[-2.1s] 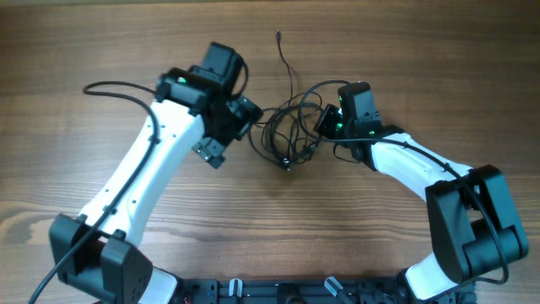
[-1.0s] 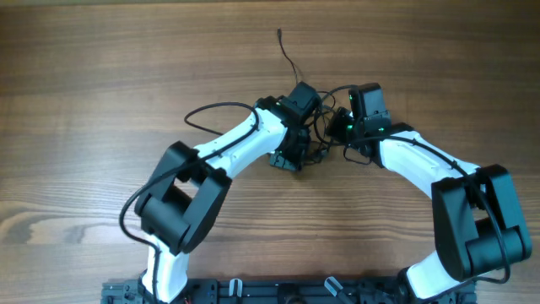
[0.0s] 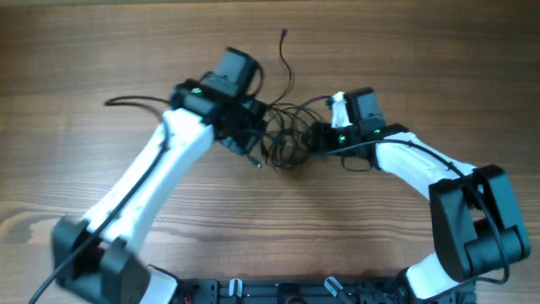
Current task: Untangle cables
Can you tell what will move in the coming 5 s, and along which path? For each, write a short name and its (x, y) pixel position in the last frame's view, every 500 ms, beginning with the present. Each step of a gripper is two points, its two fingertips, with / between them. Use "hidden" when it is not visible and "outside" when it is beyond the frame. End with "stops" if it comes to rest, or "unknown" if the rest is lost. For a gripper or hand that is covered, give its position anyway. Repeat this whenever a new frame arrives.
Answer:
thick black cable: (285, 137) (282, 139) (280, 143) (273, 142) (269, 140) (279, 137) (267, 146) (270, 149) (268, 149) stops
thin black cable: (289, 137) (284, 139) (285, 141) (280, 142) (275, 139) (270, 122) (257, 142) (272, 154) (271, 154) stops
thin black cable: (285, 111) (285, 113) (285, 115) (283, 114) (278, 116) (254, 110) (244, 126) (258, 124) (253, 122) stops
robot's left gripper: (262, 135)/(262, 134) (283, 108)/(284, 107) (208, 124)/(239, 98) (281, 123)/(281, 123) (285, 104)/(285, 104) (178, 49)/(178, 49) (198, 58)/(199, 56) (195, 138)/(213, 116) (221, 176)/(230, 148) (212, 172)/(219, 140) (212, 176)/(222, 139)
robot's right gripper: (301, 140)/(320, 142) (298, 131)/(317, 124) (328, 123)/(357, 134) (298, 143)/(320, 141) (294, 146)/(322, 149) (371, 131)/(377, 135) (353, 107)/(367, 106) (317, 124)/(338, 119) (307, 135)/(330, 129) (271, 162)/(287, 144) (258, 158)/(272, 139)

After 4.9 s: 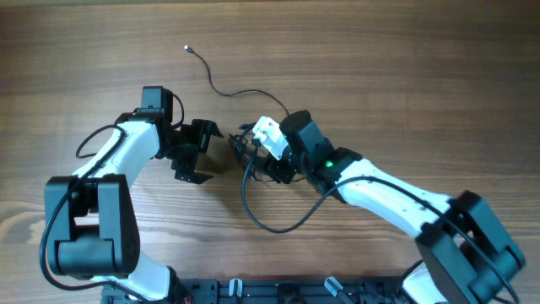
thick black cable: (265, 149) (266, 150) (266, 152) (289, 132) (288, 134) (282, 147) (295, 145) (311, 140) (360, 136) (405, 98) (512, 126)
thin black cable: (267, 155) (267, 155) (267, 156) (263, 148) (250, 143) (259, 148) (279, 145) (295, 137) (254, 138) (232, 148) (213, 150)
thin black cable: (251, 122) (251, 121) (251, 122) (241, 112) (220, 106) (223, 111) (246, 113) (273, 110) (249, 106) (225, 116) (206, 124)
robot's left gripper: (212, 175)/(221, 138) (225, 140)/(239, 106) (251, 148)/(260, 114) (234, 124)/(234, 123) (181, 129)/(181, 128) (236, 122)/(236, 122) (231, 134)/(235, 127) (290, 120)/(307, 109) (231, 132)/(231, 132) (179, 155)/(179, 155) (141, 180)/(141, 180)
robot's right gripper: (259, 162)/(273, 140) (264, 147)/(264, 146) (267, 149)/(267, 149) (320, 115)/(321, 115) outside (273, 138)/(286, 121) (286, 125)/(286, 124) (318, 105)/(318, 105) (421, 72)/(422, 72) outside outside

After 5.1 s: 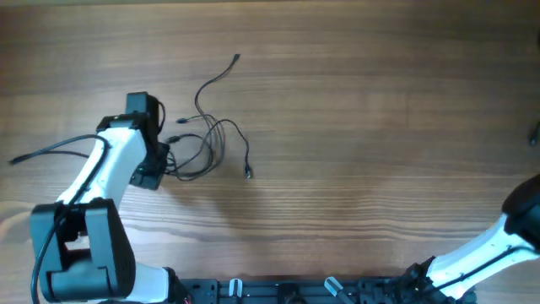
thin black cable: (209, 150) (257, 144) (236, 145) (232, 145) (233, 145) (234, 145) (234, 146) (234, 147) (237, 145) (253, 128) (260, 119)
thin black cable: (202, 125) (229, 110) (221, 113) (220, 114) (220, 114) (221, 114) (220, 114) (220, 114) (221, 111) (227, 98) (233, 96)
robot's left gripper: (151, 178)/(151, 178) (242, 124)/(248, 120) (163, 147)/(190, 114) (176, 155)/(183, 139) (188, 150)/(192, 139) (185, 129)/(185, 129) (180, 144)/(188, 125) (180, 146)/(189, 125) (188, 147)/(199, 124) (230, 136)/(240, 116) (228, 140)/(238, 123)
robot's right gripper: outside outside (289, 110)/(313, 94) (268, 109)/(296, 93) (269, 110)/(297, 94) (260, 105)/(282, 84) (214, 132)/(222, 122) (219, 119)/(229, 111) (223, 127)/(223, 127) (243, 93)/(244, 93) (254, 79)/(254, 79)

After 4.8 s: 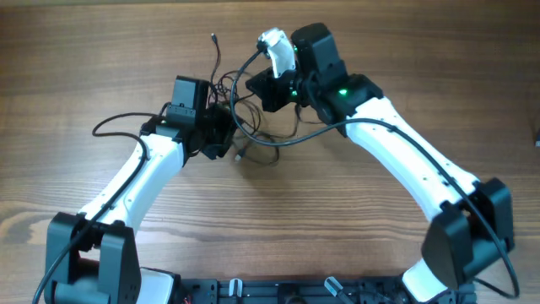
thin black cable: (255, 122) (267, 113) (275, 86) (348, 62) (490, 68) (474, 36) (475, 38) stops
thin black cable: (229, 95) (238, 98) (244, 96) (251, 98) (260, 111) (260, 117) (261, 117) (261, 118) (259, 118) (253, 118) (276, 91)
robot's left gripper: (232, 138)/(242, 121) (241, 139)/(254, 123) (241, 146)/(256, 128) (244, 144)/(259, 123) (217, 155)/(226, 139) (221, 158)/(232, 140) (224, 159)/(237, 141) (231, 157)/(265, 139) (182, 147)/(205, 113) (134, 182)/(142, 140) (134, 182)/(142, 140)
robot's right gripper: (248, 84)/(248, 84) (256, 80)/(256, 79) (262, 76)/(263, 76) outside outside outside outside (351, 38)/(385, 48) (304, 88)/(335, 80) (256, 167)/(271, 134) (281, 138)/(281, 137)

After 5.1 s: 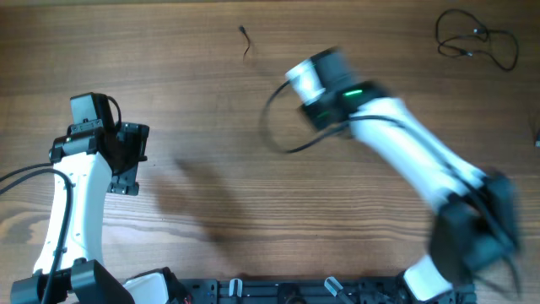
thin black cable: (283, 84) (494, 118) (480, 131) (472, 125) (472, 125) (472, 125) (461, 124) stops
robot's right gripper: (317, 105)/(317, 104) (527, 83)/(528, 83) (469, 116)/(471, 118) outside outside outside (492, 117)/(492, 117) outside (448, 113)/(521, 90) outside outside

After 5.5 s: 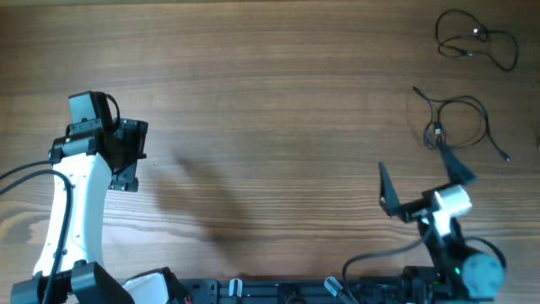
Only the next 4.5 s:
robot's left gripper: (133, 177)/(141, 136) (133, 177)/(141, 136) (133, 177)/(141, 136) (133, 177)/(141, 136) (132, 174)/(140, 132) (140, 150)/(157, 112) (130, 178)/(158, 148) (133, 223)/(170, 225) (113, 222)/(148, 209) (138, 167)/(167, 154)
robot's right gripper: (380, 161)/(434, 141) (368, 166)/(412, 150) (367, 166)/(411, 150) (378, 161)/(425, 149) stops

